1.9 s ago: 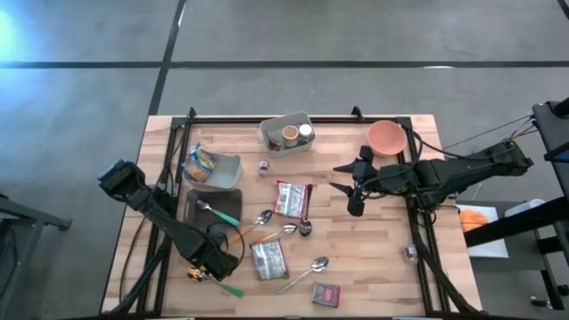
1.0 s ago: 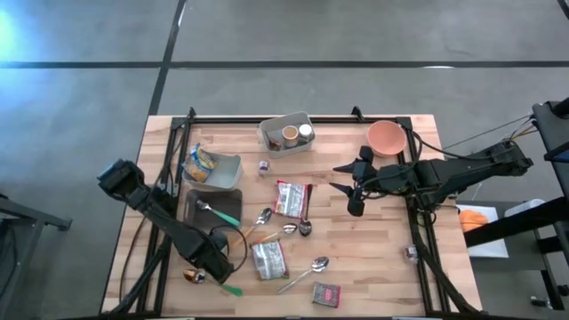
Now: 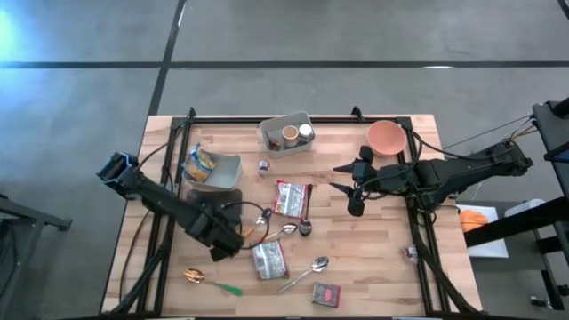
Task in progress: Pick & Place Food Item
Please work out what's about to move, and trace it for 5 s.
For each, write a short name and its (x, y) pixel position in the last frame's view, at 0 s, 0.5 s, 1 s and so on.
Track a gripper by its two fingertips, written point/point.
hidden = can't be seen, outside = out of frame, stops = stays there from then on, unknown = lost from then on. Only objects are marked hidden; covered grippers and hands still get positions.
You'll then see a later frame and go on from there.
robot's left gripper: (219, 225)/(219, 226) (213, 207)/(213, 207) (217, 215)/(217, 216) (221, 219)/(221, 219) (220, 220)/(220, 220) (220, 220)/(220, 221) (220, 220)/(220, 221) (218, 214)/(219, 224) (226, 229)/(227, 241) (227, 268)/(226, 281) (229, 283)/(227, 291)

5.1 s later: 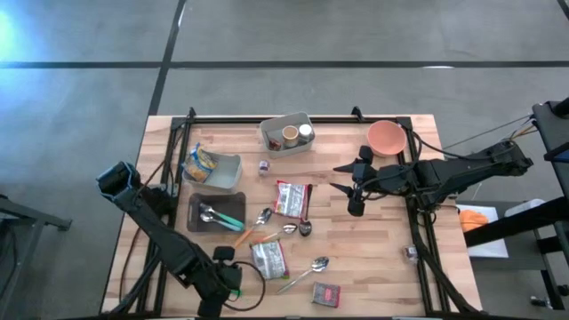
gold spoon with green handle: (212, 283) (212, 283) (212, 283) (212, 283) (213, 266) (215, 249) (217, 232) (216, 226) stops
robot's left gripper: (232, 284)/(230, 293) (222, 291)/(219, 299) (215, 283)/(212, 291) (211, 278)/(209, 286) (210, 281)/(210, 282) (221, 275)/(221, 275) (218, 234)/(218, 234) (221, 212)/(221, 212) (211, 217)/(211, 217) (216, 221)/(216, 221) (216, 224)/(216, 224)

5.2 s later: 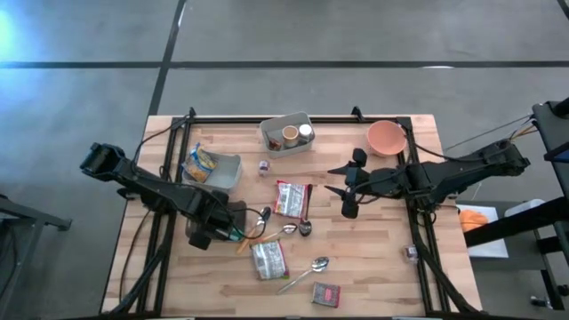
gold spoon with green handle: (215, 223) (215, 223) (216, 224) (219, 226) (224, 231) stops
dark gray tray: (216, 219) (216, 219) (216, 220) (219, 223) (223, 227) stops
robot's left gripper: (216, 225)/(216, 225) (216, 225)/(216, 225) (216, 227)/(216, 227) (216, 228)/(216, 228) (224, 231)/(224, 231) (223, 231)/(223, 231) (223, 232)/(223, 232) (229, 227)/(225, 234) (225, 223)/(221, 232) (231, 221)/(228, 231) (263, 212)/(262, 223)

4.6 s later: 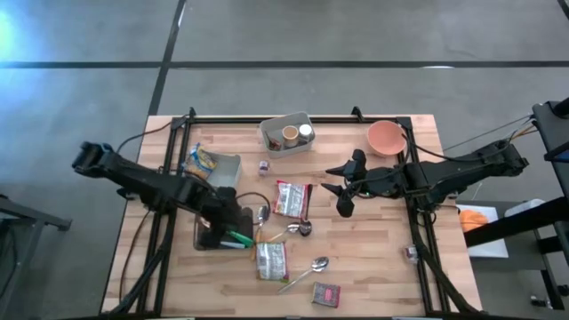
blue-handled spoon: (223, 243) (223, 243) (223, 243) (223, 244) (222, 246) (222, 247) (221, 247) (215, 246) (208, 245) stops
gold spoon with green handle: (225, 231) (225, 231) (225, 231) (224, 231) (223, 232) (222, 232) (221, 232) (216, 231) (210, 230) stops
dark gray tray: (223, 228) (223, 228) (223, 228) (222, 230) (222, 231) (221, 231) (221, 231) (216, 230) (209, 228) stops
robot's left gripper: (234, 220)/(231, 231) (266, 213)/(265, 224) (276, 211)/(274, 221) (275, 209)/(274, 219) (275, 207)/(274, 218) (261, 233)/(261, 235) (258, 238)/(258, 238) (244, 238)/(244, 238) (267, 223)/(267, 224) (276, 204)/(278, 212) (277, 205)/(277, 213)

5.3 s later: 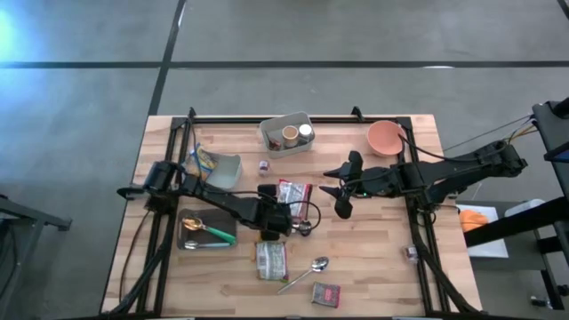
red and silver snack packet: (293, 198) (293, 197) (291, 196) (293, 205) (284, 198) (254, 170) (238, 162) (221, 154) (212, 155) (208, 160) (206, 163)
robot's left gripper: (277, 203)/(277, 211) (277, 206)/(277, 208) (277, 208)/(277, 208) (280, 211)/(280, 211) (271, 202)/(271, 202) (246, 174)/(246, 174) (218, 162)/(218, 162) (212, 161)/(212, 161) (214, 168)/(214, 168) (205, 174)/(205, 174) (198, 175)/(198, 175)

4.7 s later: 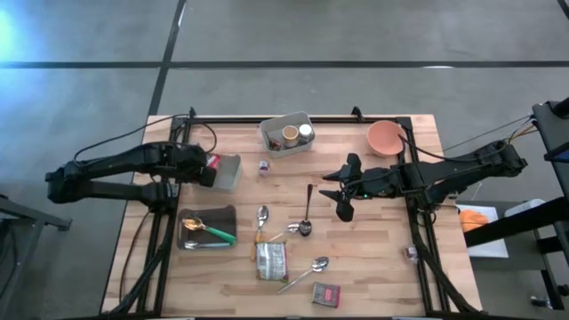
robot's left gripper: (200, 176)/(200, 176) (197, 175)/(197, 175) (193, 173)/(193, 173) (192, 166)/(192, 166) (188, 164)/(194, 166) (183, 158)/(189, 160) (190, 151)/(196, 153) (233, 158)/(238, 161) (242, 159)/(246, 164) stops
robot's right gripper: (319, 191)/(322, 179) (319, 191)/(322, 179) (319, 191)/(322, 179) (319, 191)/(322, 179) (319, 191)/(322, 179) (319, 191)/(322, 179) (320, 192)/(323, 180) (324, 205)/(325, 193) (358, 203)/(368, 196) (377, 228)/(389, 223) (387, 249)/(399, 245)

